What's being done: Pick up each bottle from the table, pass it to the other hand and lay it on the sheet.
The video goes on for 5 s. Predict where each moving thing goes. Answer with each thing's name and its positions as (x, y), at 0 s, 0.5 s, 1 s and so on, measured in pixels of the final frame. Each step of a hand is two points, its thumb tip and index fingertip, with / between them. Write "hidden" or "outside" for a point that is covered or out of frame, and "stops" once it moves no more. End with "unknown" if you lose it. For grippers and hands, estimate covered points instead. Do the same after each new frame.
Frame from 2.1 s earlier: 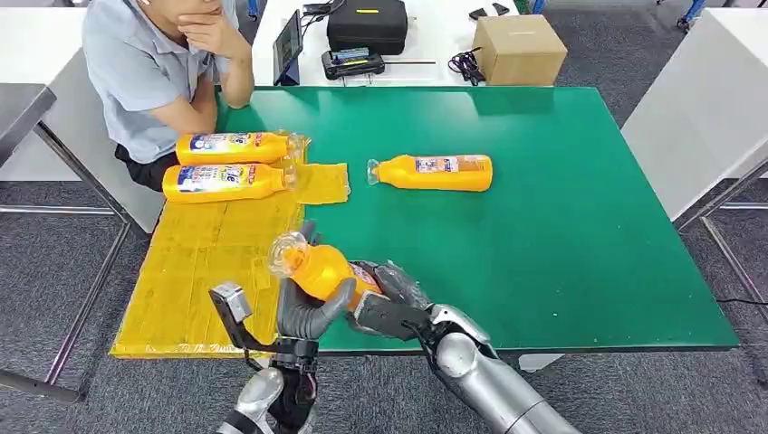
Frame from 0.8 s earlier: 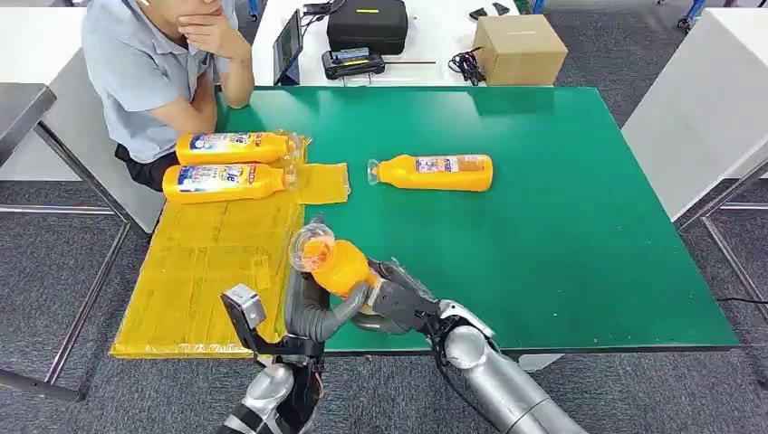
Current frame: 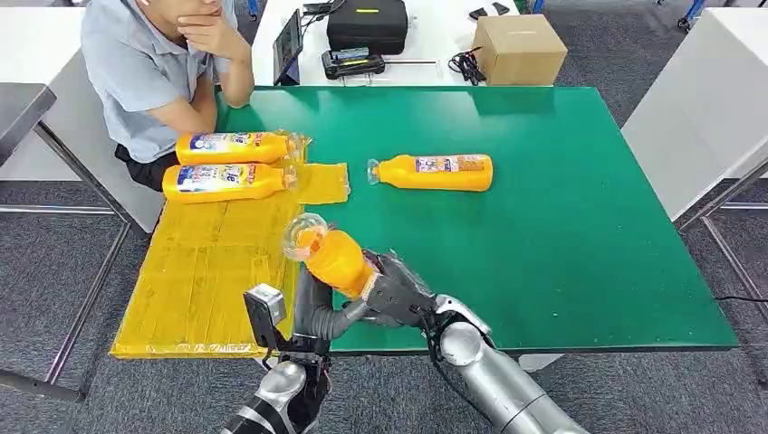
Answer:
orange detergent bottle: (341, 265) (332, 259) (323, 260) (312, 257) (304, 252) (292, 256) (277, 268) (267, 267) (267, 260) (270, 242) (273, 245)
left robot hand: (365, 303)/(332, 228) (359, 291)/(326, 234) (348, 276)/(318, 235) (338, 268)/(305, 234) (331, 270)/(289, 238) (317, 280)/(286, 242) (300, 294)/(293, 246) (288, 293)/(295, 242) (286, 287)/(294, 238) (286, 271)/(295, 224) (289, 274)/(298, 226)
right robot hand: (356, 314)/(362, 252) (349, 311)/(356, 248) (349, 310)/(360, 235) (357, 310)/(374, 229) (381, 317)/(397, 233) (391, 318)/(406, 235) stops

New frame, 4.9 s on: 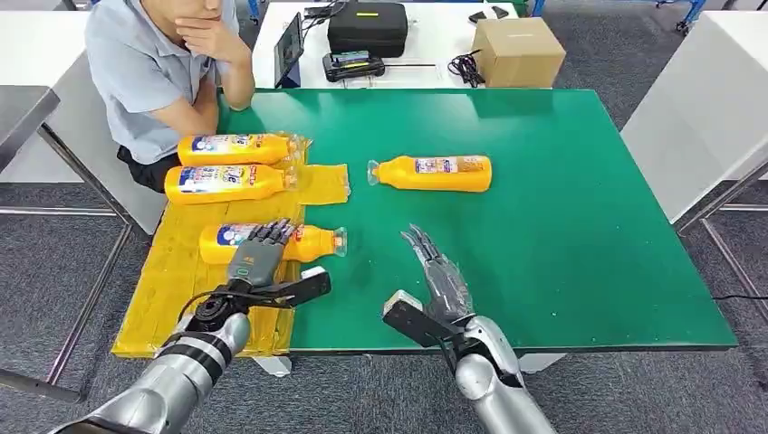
orange detergent bottle: (270, 243) (284, 252) (284, 252) (284, 252) (284, 252) (280, 249) (274, 245) (269, 242) (243, 214) (233, 202) (232, 199)
orange detergent bottle: (433, 171) (433, 171) (433, 171) (435, 171) (436, 171) (441, 198) (447, 230) (452, 263) stops
left robot hand: (286, 271)/(294, 224) (302, 285)/(316, 235) (322, 288)/(342, 228) (342, 295)/(333, 227) (362, 302)/(325, 226) (371, 308)/(328, 228) (377, 314)/(335, 230) (383, 320)/(342, 233) (387, 322)/(349, 234) (391, 324)/(356, 235) (394, 332)/(365, 242)
right robot hand: (394, 313)/(403, 233) (396, 315)/(408, 234) (400, 320)/(415, 243) (414, 311)/(446, 239) (429, 302)/(477, 235) (438, 300)/(485, 234) (446, 300)/(486, 235) (453, 301)/(488, 236) (450, 297)/(480, 229) (445, 295)/(470, 225) (452, 296)/(469, 231)
human hand on the left: outside outside outside outside (402, 164)/(394, 179) (373, 183)/(364, 198) (337, 206)/(328, 223) (301, 229)/(292, 248) (265, 207)/(257, 225) (255, 191)/(246, 209) (232, 131)/(237, 152)
human hand on the right: (220, 11)/(176, 22) (217, 10)/(174, 18) (211, 1)/(169, 2) (232, 4)/(195, 7) (254, 7)/(221, 11) (253, 7)/(218, 10) (246, 6)/(208, 8) (239, 6)/(199, 5) (226, 7)/(184, 2) stops

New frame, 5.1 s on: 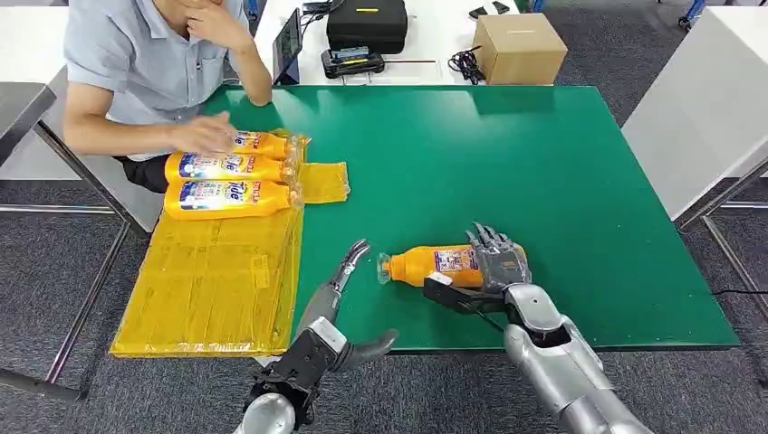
orange detergent bottle: (454, 266) (460, 264) (467, 263) (460, 266) (404, 242) (367, 248) (345, 251) (336, 252) (333, 254) (329, 255) (299, 253)
left robot hand: (395, 333)/(367, 243) (397, 335)/(373, 244) (400, 336)/(379, 245) (386, 308)/(342, 230) (358, 290)/(326, 242) (362, 282)/(328, 241) (361, 273)/(327, 238) (357, 266)/(325, 234) (353, 263)/(331, 229) (351, 258)/(326, 223) (323, 263)/(305, 221)
right robot hand: (454, 296)/(469, 233) (468, 293)/(484, 239) (482, 289)/(498, 245) (484, 308)/(492, 257) (422, 293)/(434, 237) (392, 299)/(400, 243) (373, 301)/(381, 246) (364, 303)/(372, 248) (361, 307)/(368, 250) (359, 305)/(370, 239) (377, 299)/(398, 230)
human hand on the left: (227, 116)/(235, 139) (225, 108)/(230, 125) (223, 100)/(224, 111) (221, 92)/(222, 106) outside outside outside outside outside outside outside
human hand on the right: (221, 4)/(182, 1) (157, 45)/(140, 56) (92, 86)/(97, 111) (86, 71)/(82, 89) (124, 67)/(118, 74) (148, 88)/(142, 96) (159, 96)/(152, 105) stops

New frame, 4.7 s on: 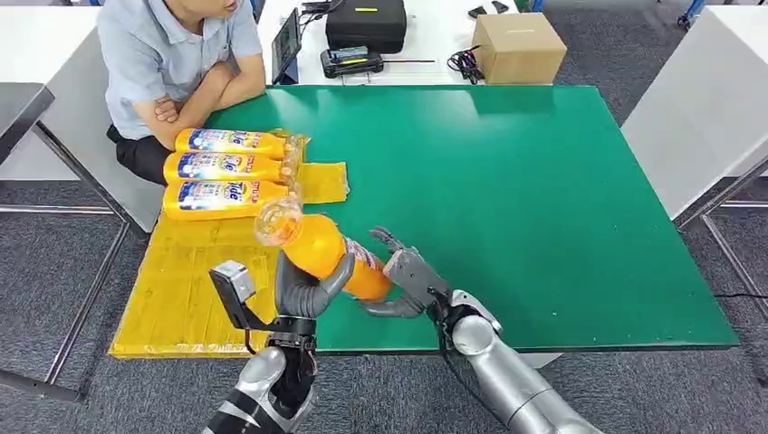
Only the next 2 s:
orange detergent bottle: (328, 254) (280, 251) (239, 252) (230, 257) (236, 240)
left robot hand: (350, 257)/(322, 221) (305, 268)/(294, 221) (266, 279)/(269, 225) (257, 284)/(261, 236) (257, 267)/(264, 222)
right robot hand: (359, 303)/(372, 231) (389, 297)/(416, 229) (411, 292)/(449, 228) (403, 295)/(438, 230) (400, 296)/(433, 231)

